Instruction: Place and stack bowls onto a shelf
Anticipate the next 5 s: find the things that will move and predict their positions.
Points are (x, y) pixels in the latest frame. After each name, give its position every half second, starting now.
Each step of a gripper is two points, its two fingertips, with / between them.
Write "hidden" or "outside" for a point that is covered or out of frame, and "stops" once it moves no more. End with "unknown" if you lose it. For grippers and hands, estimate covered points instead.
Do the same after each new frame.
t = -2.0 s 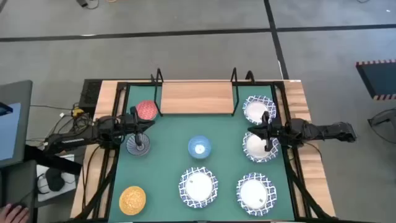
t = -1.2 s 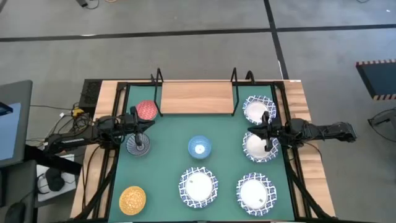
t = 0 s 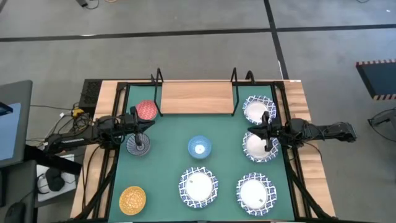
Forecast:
blue-rimmed white plate: (259, 110) (259, 110) (259, 110) (259, 110) (259, 110) (259, 110) (259, 110) (259, 110) (263, 104) (255, 85) (239, 60)
robot's left gripper: (155, 123)/(155, 123) (155, 123)/(155, 123) (153, 117)/(153, 117) (151, 112)/(151, 113) (155, 106)/(155, 109) (164, 98)/(166, 102) (169, 100)/(172, 103) (169, 99)/(172, 103) (169, 99)/(172, 103) (168, 94)/(171, 98) (168, 94)/(171, 98)
robot's right gripper: (248, 130)/(248, 129) (248, 129)/(248, 129) (249, 122)/(249, 122) (254, 106)/(254, 106) (257, 96)/(259, 96) (269, 101)/(274, 103) (272, 111)/(278, 113) (271, 114)/(276, 114) (277, 107)/(277, 107) (280, 87)/(280, 87) (249, 67)/(249, 67)

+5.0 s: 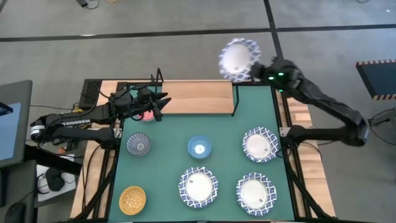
blue-rimmed white plate: (239, 60) (203, 82) (206, 94) (212, 97) (217, 97) stops
robot's left gripper: (168, 94)/(171, 98) (168, 96)/(171, 101) (169, 98)/(171, 102) (168, 100)/(171, 104) (168, 100)/(171, 104) (171, 102)/(174, 105) (173, 105)/(175, 109) (173, 105)/(175, 109) (173, 107)/(176, 110) (173, 106)/(175, 110) (174, 109)/(176, 113)
robot's right gripper: (249, 67)/(249, 67) (217, 82)/(218, 82) (217, 89)/(218, 88) (222, 88)/(224, 87) (224, 84)/(231, 80) (222, 103)/(227, 98) (246, 128)/(251, 123) (265, 139)/(270, 134) (265, 132)/(270, 128) (263, 128)/(267, 123) (262, 130)/(264, 126)

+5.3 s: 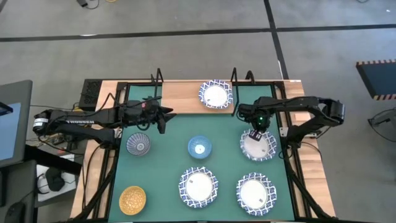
blue-rimmed white plate: (258, 144) (242, 140) (224, 125) (216, 113) (213, 95) (212, 87) (214, 92) (215, 95) stops
robot's left gripper: (174, 110)/(176, 114) (179, 109)/(181, 114) (203, 106)/(206, 111) (207, 104)/(208, 109) (204, 95)/(204, 95) (203, 80)/(203, 80) (203, 82)/(206, 84) (197, 86)/(203, 90) (199, 85)/(203, 92) (202, 86)/(203, 94) (203, 88)/(204, 96)
robot's right gripper: (262, 131)/(262, 131) (250, 130)/(251, 130) (235, 112)/(236, 112) (232, 108)/(232, 108) (235, 105)/(237, 104) (245, 99)/(251, 96) (250, 103)/(256, 100) (250, 118)/(255, 115) (254, 150)/(258, 147) (259, 169)/(265, 163) (262, 182)/(268, 176)

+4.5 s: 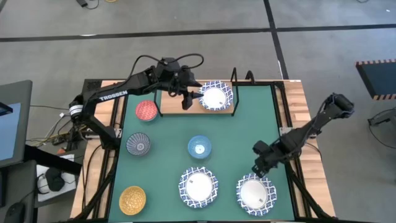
blue-rimmed white plate: (256, 194) (255, 191) (253, 189) (249, 181) (237, 159) (226, 133) (220, 112) (214, 92) stops
robot's left gripper: (202, 86)/(203, 94) (203, 88)/(204, 96) (200, 91)/(201, 99) (201, 95)/(202, 102) (202, 96)/(203, 104) (198, 92)/(201, 99) (188, 95)/(192, 102) (188, 100)/(192, 107) (188, 100)/(192, 107) (188, 99)/(192, 106) (192, 95)/(197, 103)
robot's right gripper: (259, 169)/(265, 163) (262, 182)/(268, 176) (262, 181)/(263, 180) (259, 167)/(259, 167) (252, 157)/(253, 156) (238, 110)/(239, 110) (229, 70)/(230, 70) (224, 80)/(225, 79) (226, 81)/(227, 81) (225, 84)/(229, 80) (222, 85)/(227, 80)

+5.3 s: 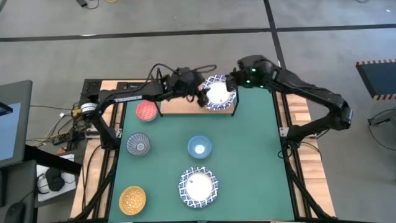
blue-rimmed white plate: (198, 187) (198, 187) (198, 187) (198, 187) (198, 187) (198, 187) (199, 186) (200, 185) (204, 182) (204, 182) (204, 176)
robot's left gripper: (205, 80)/(210, 87) (212, 74)/(217, 78) (203, 81)/(208, 85) (204, 85)/(209, 89) (200, 84)/(205, 90) (198, 103)/(200, 110) (187, 111)/(187, 119) (182, 114)/(182, 122) (181, 116)/(180, 124) (181, 112)/(181, 120) (181, 108)/(182, 117)
robot's right gripper: (224, 77)/(229, 75) (235, 84)/(239, 82) (238, 89)/(242, 87) (238, 90)/(243, 88) (233, 114)/(238, 112) (223, 142)/(228, 140) (212, 159)/(217, 156) (207, 179)/(210, 175) (211, 174)/(211, 174) (215, 172)/(218, 167) (214, 164)/(214, 164)

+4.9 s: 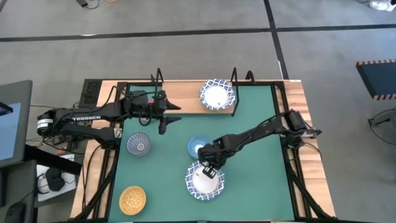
blue-rimmed white plate: (205, 180) (199, 159) (210, 123) (218, 94) stops
blue bowl: (199, 147) (199, 147) (199, 147) (199, 147) (199, 147) (199, 147) (199, 147) (199, 148) (200, 151) (193, 144) (187, 135)
robot's left gripper: (181, 109)/(182, 117) (181, 105)/(182, 114) (178, 97)/(180, 105) (174, 90)/(178, 97) (172, 87)/(176, 92) (170, 87)/(174, 92) (177, 99)/(179, 105) (175, 113)/(176, 119) (173, 118)/(175, 125) (174, 123)/(175, 129) (174, 121)/(175, 128)
robot's right gripper: (215, 166)/(215, 166) (208, 144)/(208, 144) (226, 83)/(227, 83) (228, 83)/(229, 81) (219, 82)/(224, 76) (203, 104)/(207, 98) (206, 123)/(213, 118) (204, 142)/(211, 137) (207, 145)/(209, 144) (199, 135)/(200, 134) (192, 123)/(193, 123)

